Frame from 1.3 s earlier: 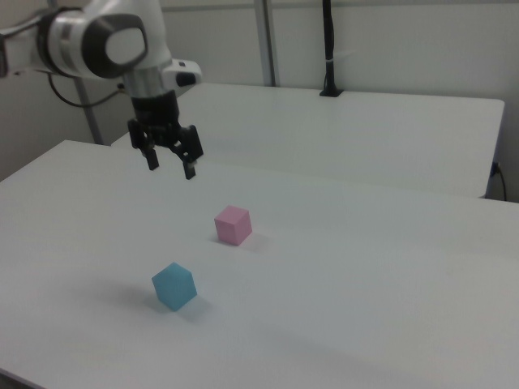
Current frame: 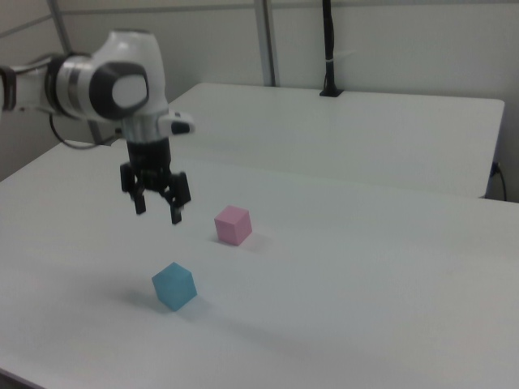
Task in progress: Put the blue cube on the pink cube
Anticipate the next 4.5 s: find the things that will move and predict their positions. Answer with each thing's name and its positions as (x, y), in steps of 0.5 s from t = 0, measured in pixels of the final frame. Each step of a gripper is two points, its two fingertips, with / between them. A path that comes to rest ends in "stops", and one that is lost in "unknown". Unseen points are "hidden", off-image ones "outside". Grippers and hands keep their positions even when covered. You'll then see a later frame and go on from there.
blue cube: (174, 286) (174, 286) (174, 283) (177, 238) (181, 198) (199, 200) (217, 202) (223, 202) stops
gripper: (176, 223)/(143, 214) (187, 267)/(155, 261) (192, 285)/(161, 281) (180, 276)/(160, 274) (191, 191)/(170, 190) (218, 194)/(199, 194) (228, 203)/(209, 203) (231, 200)/(213, 200) (236, 201)/(211, 201) (245, 173)/(214, 172)

